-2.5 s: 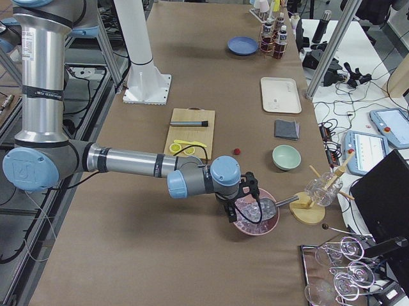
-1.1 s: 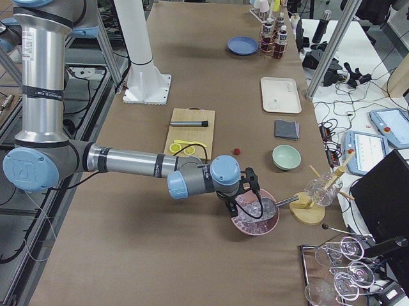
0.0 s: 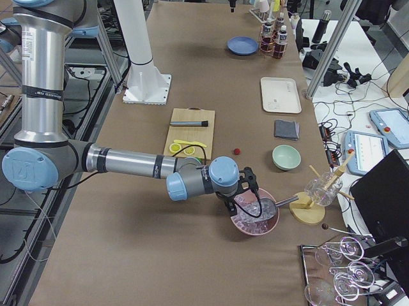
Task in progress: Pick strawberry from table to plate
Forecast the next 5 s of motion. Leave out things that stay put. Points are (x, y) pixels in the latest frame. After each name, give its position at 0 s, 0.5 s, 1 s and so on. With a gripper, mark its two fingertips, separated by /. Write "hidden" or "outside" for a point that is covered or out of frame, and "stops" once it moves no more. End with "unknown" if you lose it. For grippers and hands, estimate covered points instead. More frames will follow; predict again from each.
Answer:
blue plate: (243, 45) (243, 45) (243, 45) (241, 46) (239, 47) (239, 45) (234, 58) (228, 73) (225, 80) (224, 84) (223, 87)
robot's left gripper: (233, 15)/(232, 20) (238, 29)/(236, 34) (238, 35)/(237, 41) (238, 38)/(237, 42) (236, 43)/(236, 44) (237, 40)/(237, 40) (236, 42)/(236, 42) (225, 64)/(225, 64) (220, 74)/(220, 75) (218, 77)/(218, 78) (218, 77)/(219, 79)
robot's right gripper: (224, 189)/(232, 210) (226, 189)/(233, 210) (226, 190)/(234, 211) (226, 190)/(234, 211) (227, 189)/(234, 210) (229, 187)/(237, 207) (244, 161)/(250, 180) (244, 140)/(248, 156) (237, 143)/(241, 156) (236, 145)/(239, 154) (239, 140)/(241, 145)

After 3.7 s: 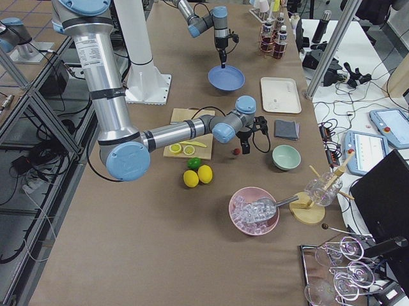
red strawberry: (236, 152) hidden hidden hidden hidden hidden hidden hidden (221, 89) hidden (221, 89)
blue plate: (226, 78) (225, 81) (224, 85) (223, 88) stops
robot's left gripper: (222, 70)/(222, 70) (219, 75)/(220, 75) (218, 78)/(218, 79) (220, 73)/(222, 76) (231, 58)/(233, 63) (231, 51)/(233, 56) (230, 49)/(232, 53) (230, 49)/(231, 53) (231, 47)/(233, 51) (233, 32)/(234, 37) (230, 12)/(230, 16)
robot's right gripper: (241, 139)/(245, 154) (237, 144)/(240, 157) (237, 147)/(239, 152) (239, 131)/(241, 135) (224, 87)/(225, 92) (218, 83)/(218, 87) (220, 89)/(220, 92) (222, 90)/(222, 94) (229, 81)/(228, 93) (239, 98)/(240, 113) (238, 162)/(243, 181)

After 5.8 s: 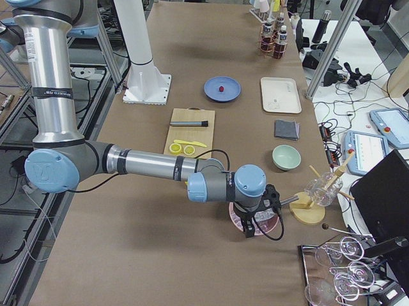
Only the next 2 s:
robot's left gripper: outside/(228, 2) outside outside stops
robot's right gripper: (240, 208)/(246, 232) (238, 209)/(245, 232) (234, 204)/(241, 227) (230, 201)/(237, 224) (231, 202)/(238, 225)

